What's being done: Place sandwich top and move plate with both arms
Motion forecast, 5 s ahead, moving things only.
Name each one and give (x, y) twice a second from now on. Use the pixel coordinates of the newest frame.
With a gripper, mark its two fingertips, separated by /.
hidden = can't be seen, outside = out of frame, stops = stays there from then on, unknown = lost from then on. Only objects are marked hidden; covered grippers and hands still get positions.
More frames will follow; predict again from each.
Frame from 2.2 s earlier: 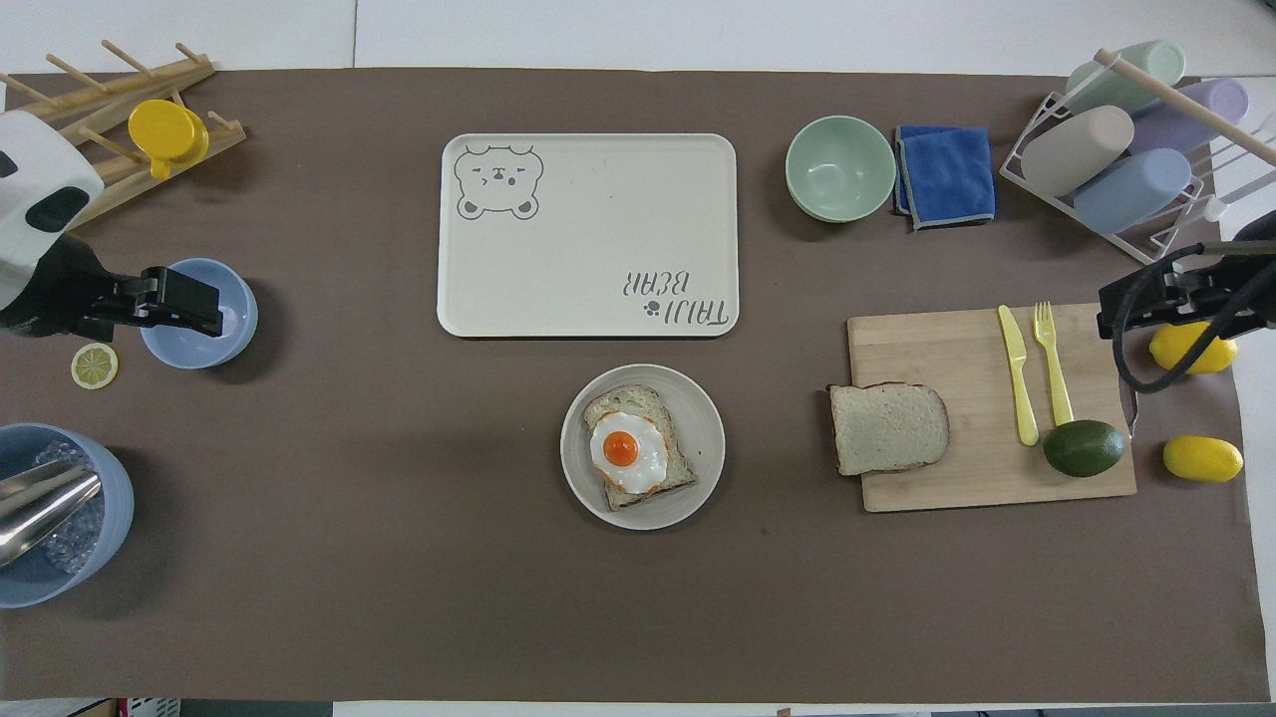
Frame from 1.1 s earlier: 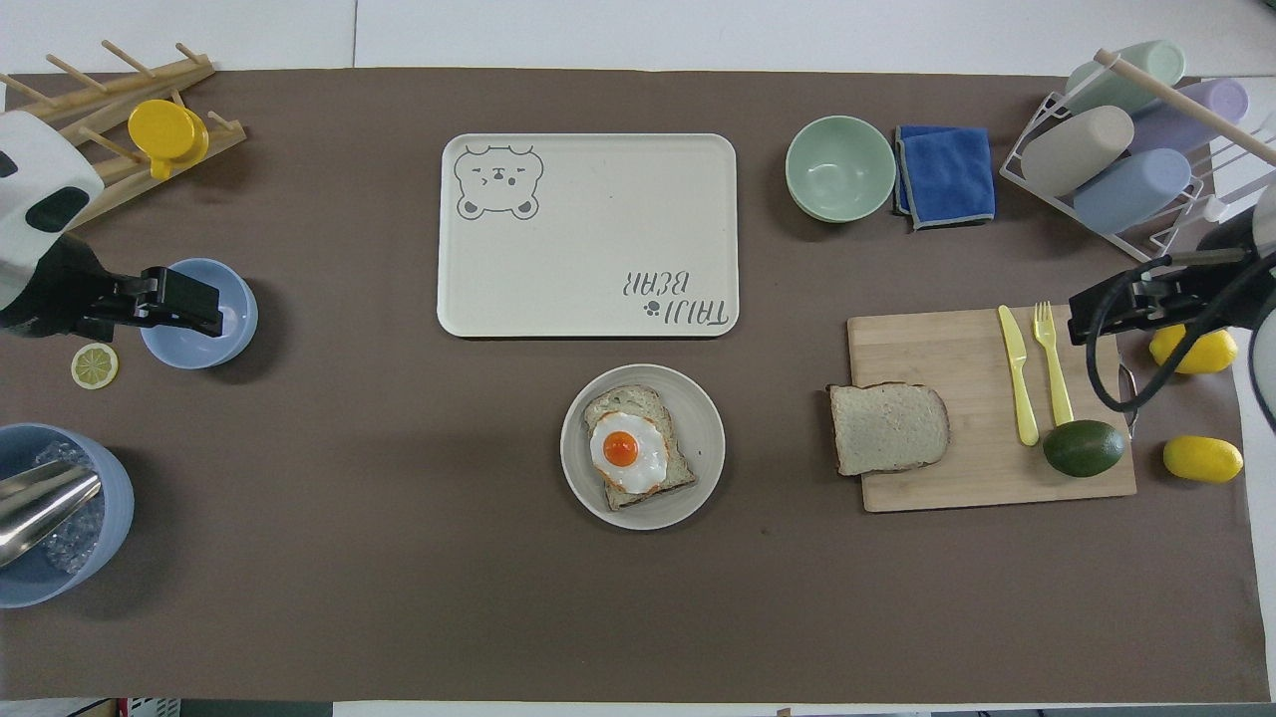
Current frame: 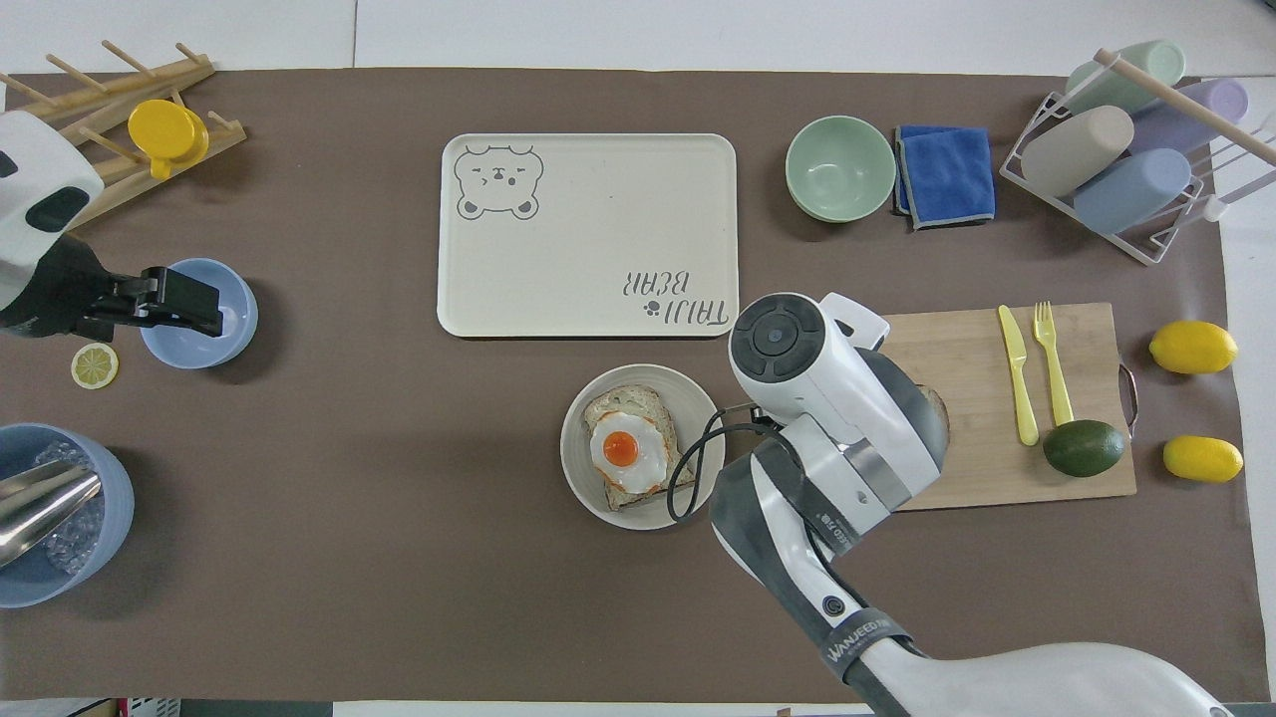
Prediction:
plain bread slice: (887, 428) (887, 428) (886, 428) (841, 427) (720, 432) (659, 462) (649, 469) stops
robot's left gripper: (210, 321)/(106, 328) (210, 321)/(106, 328) (210, 321)/(106, 328) (210, 321)/(106, 328) (210, 321)/(106, 328) (210, 321)/(106, 328) (210, 321)/(106, 328) (210, 321)/(106, 328) (211, 321)/(107, 328) (282, 343)/(183, 353) (443, 393)/(360, 412)
robot's right gripper: (867, 410)/(792, 423) (887, 407)/(817, 425) (881, 420)/(826, 434) (837, 430)/(828, 433) (706, 440)/(701, 442) (637, 472)/(631, 474) (613, 482)/(607, 484) (617, 467)/(588, 476) (682, 403)/(607, 417) (961, 315)/(858, 329) (1137, 326)/(1021, 332)

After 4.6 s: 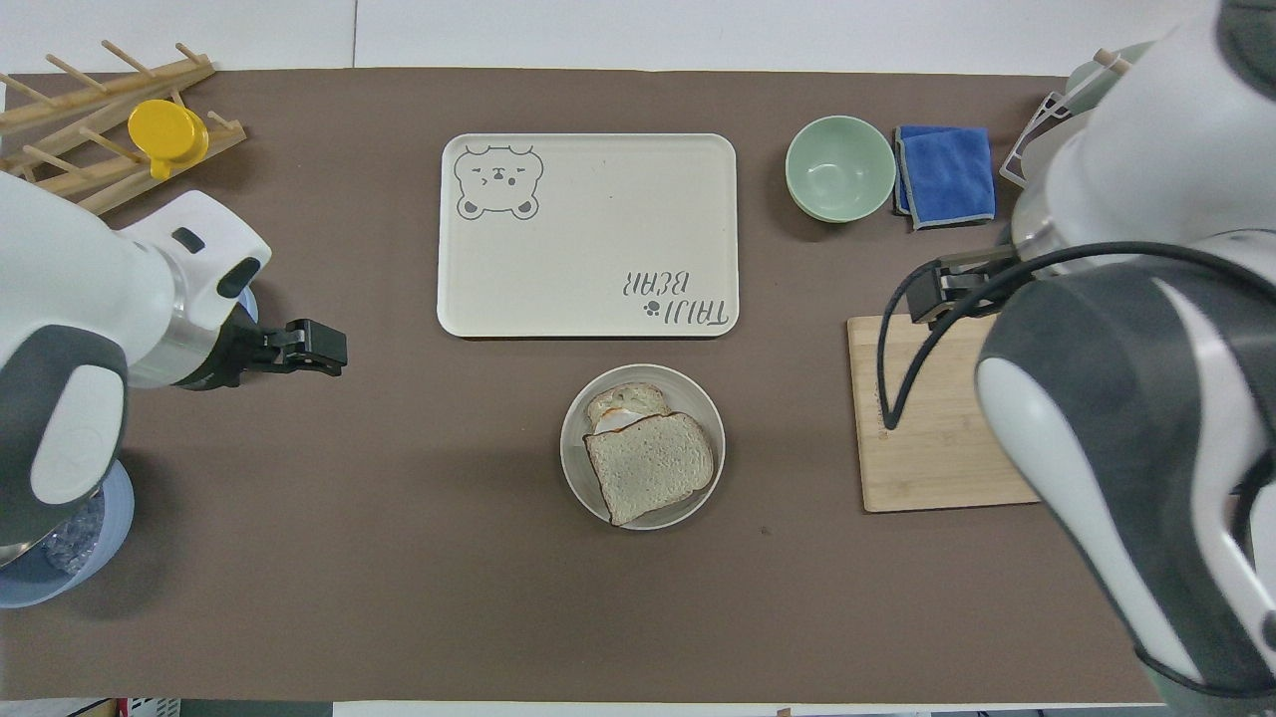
plain bread slice: (648, 468) (648, 468) (648, 468) (648, 468) (650, 467) (650, 467) (649, 471) (650, 474) (604, 398) (561, 271) (559, 218)
round off-white plate: (642, 446) (642, 446) (642, 446) (642, 446) (642, 446) (641, 447) (640, 450) (640, 452) (594, 381) (553, 256) (551, 204)
bread slice with fried egg: (638, 446) (638, 446) (638, 446) (638, 446) (638, 446) (638, 447) (639, 450) (640, 452) (594, 379) (553, 256) (551, 204)
robot's left gripper: (328, 359)/(233, 371) (472, 403)/(394, 424) (547, 428)/(479, 449) (578, 452)/(516, 472) (588, 465)/(536, 482) (580, 474)/(555, 482) (574, 476)/(564, 479) (571, 474)/(568, 475) (528, 421)/(525, 422) (462, 268)/(459, 269) (477, 224)/(474, 225)
robot's right gripper: (1048, 304)/(938, 317) (1139, 337)/(1024, 346) (1164, 355)/(1053, 358) (1169, 357)/(1060, 360) (1210, 349)/(1100, 349) stops

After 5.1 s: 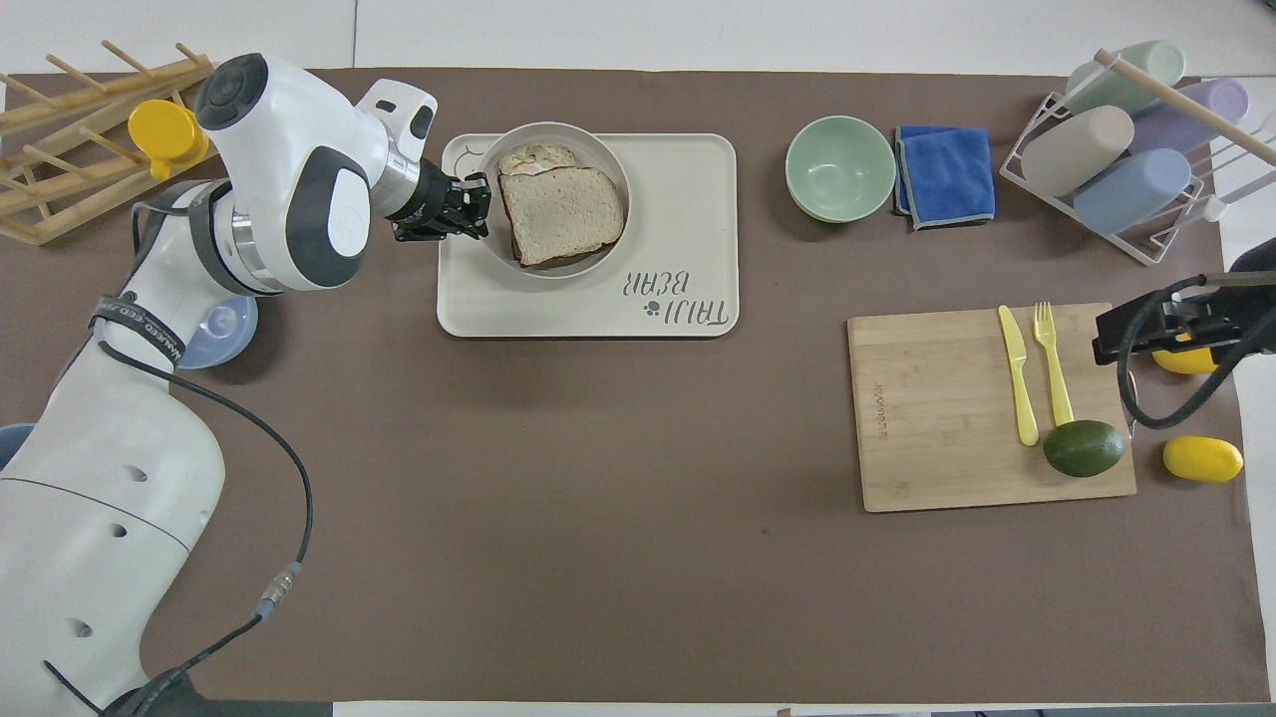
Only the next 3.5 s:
robot's left gripper: (479, 224)/(476, 226) (483, 233)/(479, 235) (450, 187)/(398, 214) (288, 205)/(197, 231) (216, 315)/(109, 329) (210, 365)/(106, 375) (211, 353)/(107, 362) (213, 351)/(110, 361)

